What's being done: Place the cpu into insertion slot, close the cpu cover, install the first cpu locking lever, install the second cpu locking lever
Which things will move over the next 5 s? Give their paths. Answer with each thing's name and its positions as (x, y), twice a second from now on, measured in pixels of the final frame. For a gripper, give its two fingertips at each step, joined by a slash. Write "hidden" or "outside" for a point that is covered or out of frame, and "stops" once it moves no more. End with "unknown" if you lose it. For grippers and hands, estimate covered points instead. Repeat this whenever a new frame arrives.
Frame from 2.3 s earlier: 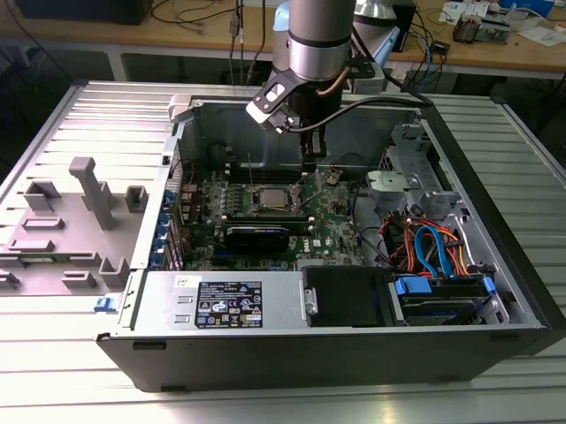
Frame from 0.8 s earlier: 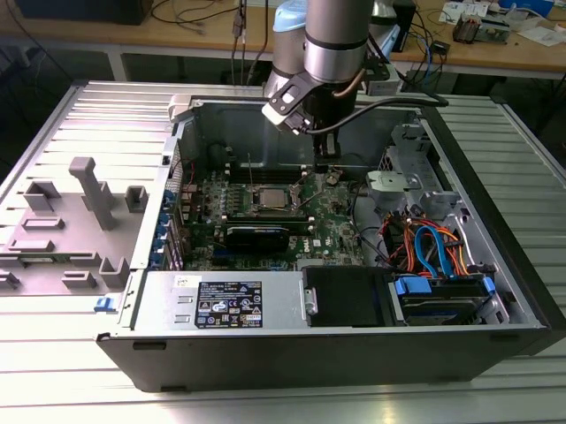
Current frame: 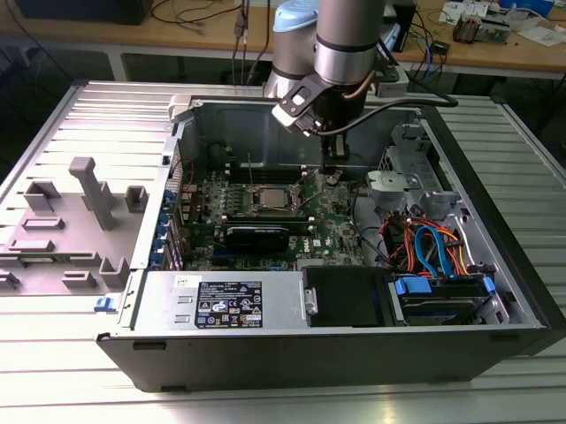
gripper: (328, 173)/(328, 173) (335, 175)/(335, 175) (334, 180)/(334, 180) (332, 183)/(332, 183) (326, 183)/(326, 183) (325, 183)/(325, 183) (325, 183)/(325, 183) (325, 183)/(325, 183) (321, 183)/(321, 183) (318, 183)/(318, 183) (316, 183)/(316, 183)

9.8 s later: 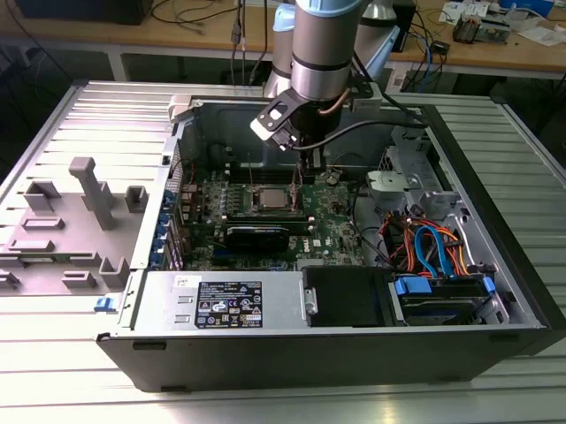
metal CPU cover: (295, 184) (295, 184) (294, 184) (294, 184) (284, 190) (274, 197) stops
gripper: (307, 183)/(307, 182) (306, 183)/(306, 182) (306, 183)/(306, 182) (304, 183)/(304, 182) (304, 183)/(303, 182) (303, 183)/(303, 182) (301, 183)/(301, 182) (294, 183)/(294, 183) (289, 183)/(289, 183) stops

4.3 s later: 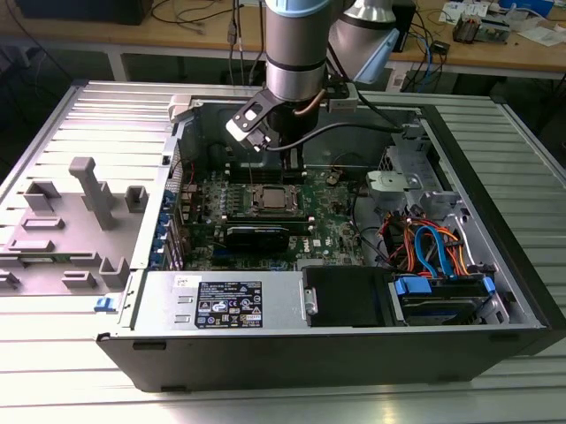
gripper: (288, 183)/(288, 183) (288, 183)/(288, 183) (288, 183)/(288, 183) (286, 184)/(286, 183) (284, 184)/(284, 184) (282, 184)/(282, 184) (282, 184)/(282, 184) (282, 184)/(282, 184) (277, 185)/(277, 185) stops

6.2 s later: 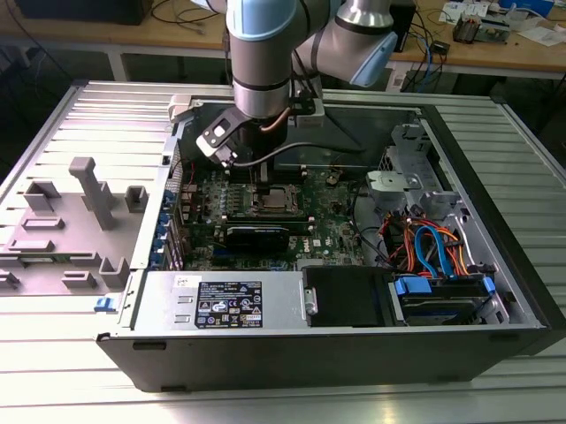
gripper: (263, 194)/(263, 194) (261, 196)/(261, 195) (260, 198)/(260, 197) (260, 198)/(260, 198) (261, 196)/(261, 195) (270, 196)/(270, 196) (273, 196)/(273, 196) (273, 196)/(273, 196) (273, 196)/(273, 196) (273, 193)/(273, 193) (274, 188)/(274, 187)

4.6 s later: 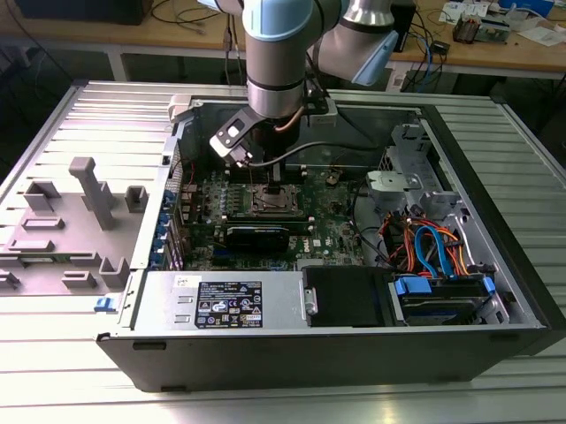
gripper: (273, 193)/(273, 192) (274, 186)/(274, 185) (274, 179)/(274, 179) (274, 175)/(274, 174) (274, 168)/(274, 168) stops

